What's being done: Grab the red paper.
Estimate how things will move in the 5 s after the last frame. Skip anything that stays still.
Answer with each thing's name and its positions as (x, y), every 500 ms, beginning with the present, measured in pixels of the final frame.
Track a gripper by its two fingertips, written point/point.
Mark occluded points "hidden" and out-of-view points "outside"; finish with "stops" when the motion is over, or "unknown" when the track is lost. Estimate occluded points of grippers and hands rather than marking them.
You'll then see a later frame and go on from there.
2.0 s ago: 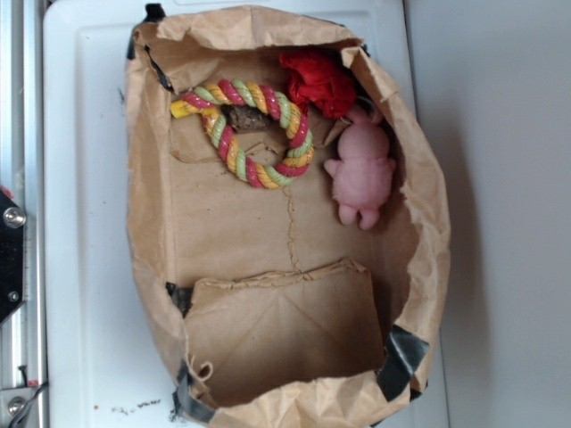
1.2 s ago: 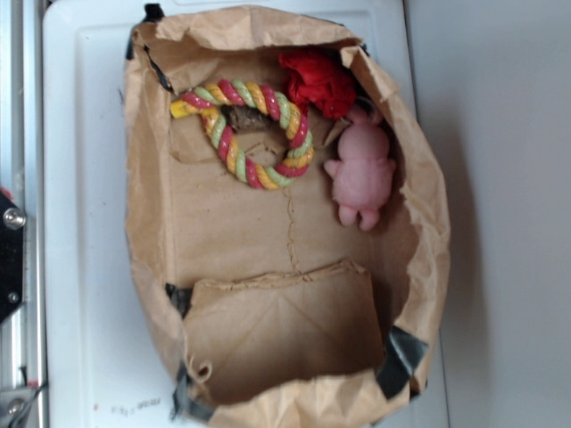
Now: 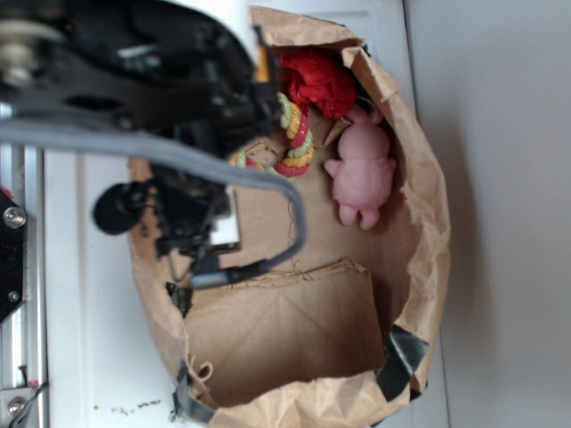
black robot gripper: (223, 210)/(210, 85) (230, 207)/(216, 82) (244, 203)/(226, 80) (287, 192)/(262, 76) (305, 199)/(270, 86) (313, 212)/(266, 100) (312, 216)/(262, 108) (311, 219)/(258, 115) (309, 222)/(253, 122) (331, 220)/(278, 121) (347, 181)/(301, 82)

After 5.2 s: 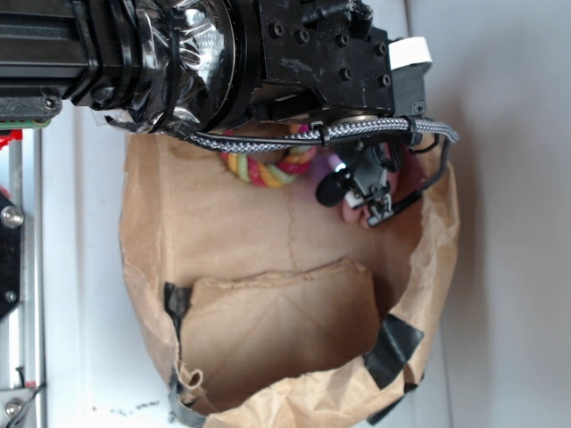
pink plush bunny: (364, 168) (364, 168) (363, 168) (362, 169) (362, 169) (364, 168) (368, 166) (372, 162) (371, 159) (369, 157) (367, 154)
black robot gripper: (352, 162)/(308, 62) (350, 160)/(307, 61) (343, 159)/(302, 61) (330, 156)/(292, 60) (328, 147)/(287, 55) (337, 140)/(293, 54) (348, 134)/(302, 53) (352, 128)/(309, 62) (349, 125)/(313, 70) (344, 123)/(315, 78) (339, 121)/(318, 86)

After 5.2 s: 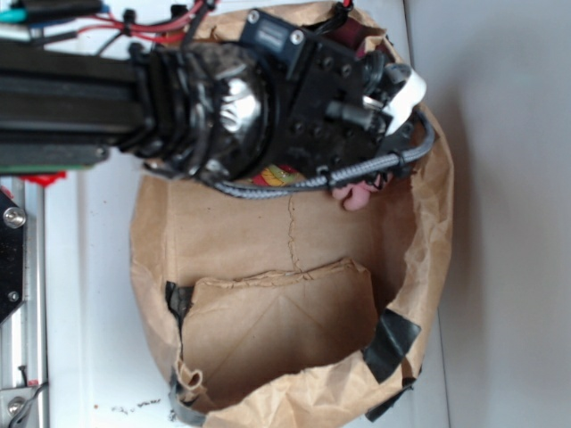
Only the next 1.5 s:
pink plush bunny: (366, 153) (363, 157) (361, 160) (359, 163)
black robot gripper: (337, 120)/(319, 89) (324, 146)/(309, 114) (312, 173)/(298, 139) (302, 193)/(290, 159)

